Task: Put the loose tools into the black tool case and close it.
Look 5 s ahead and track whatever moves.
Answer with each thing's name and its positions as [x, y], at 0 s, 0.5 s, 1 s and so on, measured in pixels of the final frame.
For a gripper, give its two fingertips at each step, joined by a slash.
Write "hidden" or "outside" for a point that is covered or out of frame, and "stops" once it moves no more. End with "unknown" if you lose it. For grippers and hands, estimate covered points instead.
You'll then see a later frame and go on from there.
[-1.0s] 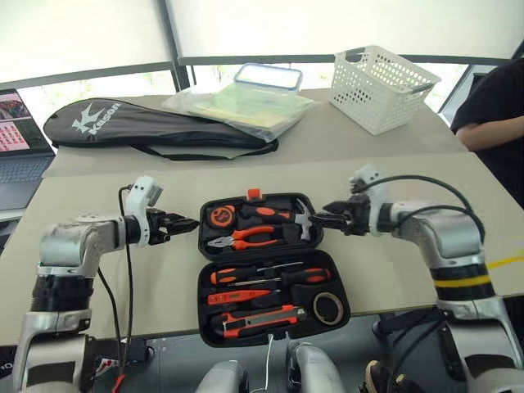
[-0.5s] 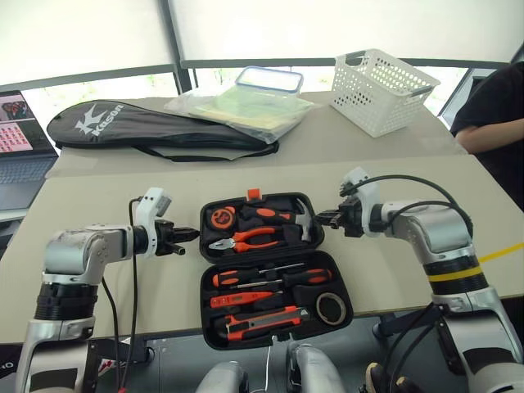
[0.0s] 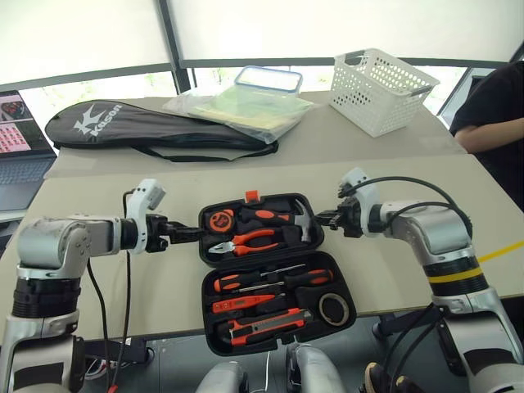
black tool case: [272, 273] [272, 271] [267, 260] [266, 204] [268, 217] [267, 240] [271, 241] [287, 233] [290, 235] stops
left gripper: [206, 231]/[206, 235] [219, 239]/[218, 243] [218, 228]/[217, 233] [213, 185]/[213, 190] [200, 201]/[204, 209] [153, 240]/[172, 261] [215, 196]/[215, 199] [227, 222]/[226, 226] [243, 227]/[242, 231] [258, 227]/[257, 230] [273, 226]/[272, 230]
right gripper: [313, 216]/[311, 219] [315, 216]/[314, 219] [316, 214]/[314, 217] [319, 170]/[318, 174] [331, 197]/[328, 204] [351, 264]/[344, 286] [309, 283]/[308, 286] [330, 242]/[329, 245] [332, 248]/[331, 250] [329, 259]/[328, 262] [325, 270]/[325, 273]

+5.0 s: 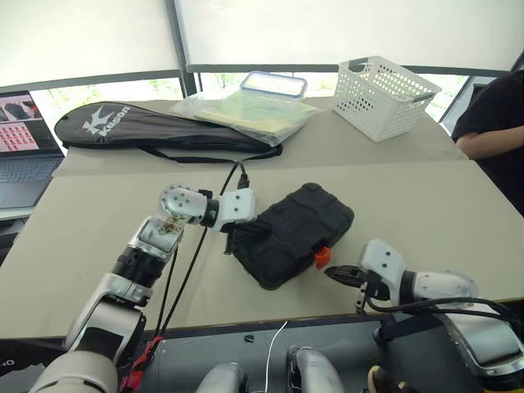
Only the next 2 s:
black tool case: [291, 236] [292, 236] [292, 236] [284, 230] [281, 231]
left gripper: [273, 226]/[272, 230] [280, 227]/[280, 231] [291, 227]/[290, 231] [288, 227]/[287, 231] [267, 217]/[267, 230]
right gripper: [325, 270]/[325, 273] [324, 262]/[324, 265] [320, 259]/[319, 262] [323, 243]/[322, 246] [341, 233]/[334, 244]

